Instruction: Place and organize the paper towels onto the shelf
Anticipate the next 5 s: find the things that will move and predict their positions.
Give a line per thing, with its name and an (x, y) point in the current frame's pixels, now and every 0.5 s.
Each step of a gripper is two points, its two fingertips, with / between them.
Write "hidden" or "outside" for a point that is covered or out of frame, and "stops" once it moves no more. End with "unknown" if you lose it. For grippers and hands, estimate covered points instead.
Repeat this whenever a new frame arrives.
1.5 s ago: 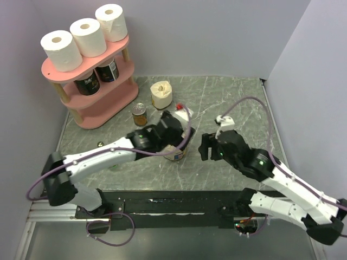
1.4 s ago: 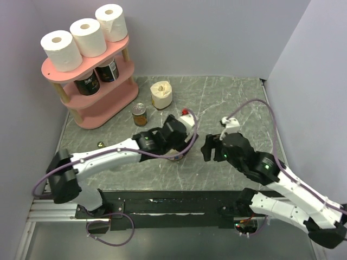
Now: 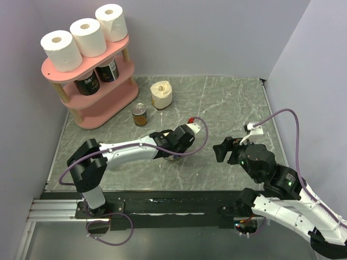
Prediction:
wrapped paper roll with blue label: (173, 146) (150, 131) (127, 116) (106, 103) (107, 108) (106, 109) (103, 107) (101, 107) (99, 106) stops
robot's left gripper: (175, 142)/(181, 147) (152, 105)/(159, 109) (117, 95)/(125, 97) (112, 104)/(120, 106) (114, 108)/(121, 111) (115, 110)/(121, 114) (111, 106)/(117, 109) (106, 100)/(115, 106) (109, 96)/(119, 102) (112, 99)/(120, 103) (109, 111)/(113, 114)
robot's right gripper: (213, 145)/(230, 144) (213, 145)/(231, 144) (216, 145)/(233, 144) (216, 145)/(233, 143) (217, 145)/(234, 143) (218, 144)/(235, 143) (219, 143)/(236, 142) stops

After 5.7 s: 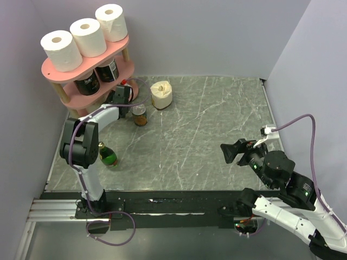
wrapped cream paper roll: (162, 95) (162, 95) (162, 95) (162, 95) (161, 95) (161, 95) (160, 94) (151, 90) (142, 89) (136, 89) (131, 89)
robot's left gripper: (103, 107)/(109, 109) (118, 94)/(129, 98) (162, 76)/(175, 84) (166, 87)/(177, 94) (163, 90)/(173, 97) (162, 91)/(170, 96) (163, 91)/(170, 96) (159, 90)/(164, 94) (145, 86)/(150, 90) (138, 88)/(144, 92) (135, 87)/(140, 91)
robot's right gripper: (220, 143)/(238, 141) (219, 143)/(236, 142) (221, 145)/(237, 144) (220, 144)/(237, 144) (218, 144)/(235, 143) (218, 143)/(235, 142) (218, 144)/(235, 143) (216, 142)/(233, 141) (213, 141)/(230, 140) stops

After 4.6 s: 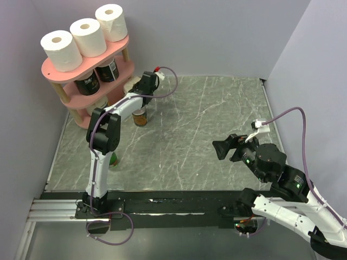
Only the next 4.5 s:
wrapped cream paper roll: (134, 89) (129, 89) (125, 88) (123, 88) stops
robot's left gripper: (137, 88)/(143, 92) (132, 86)/(137, 90) (125, 83)/(134, 89) (128, 80)/(137, 87) (131, 80)/(135, 83) (126, 85)/(130, 88) (132, 81)/(141, 86) (137, 65)/(158, 74) (146, 105)/(160, 116) (145, 106)/(159, 117)
robot's right gripper: (212, 140)/(230, 138) (211, 139)/(229, 137) (210, 139)/(228, 137) (210, 139)/(228, 137) (210, 139)/(228, 137) (210, 139)/(228, 137) (207, 139)/(225, 136) (209, 137)/(228, 134) (206, 135)/(225, 134) (203, 134)/(221, 133)

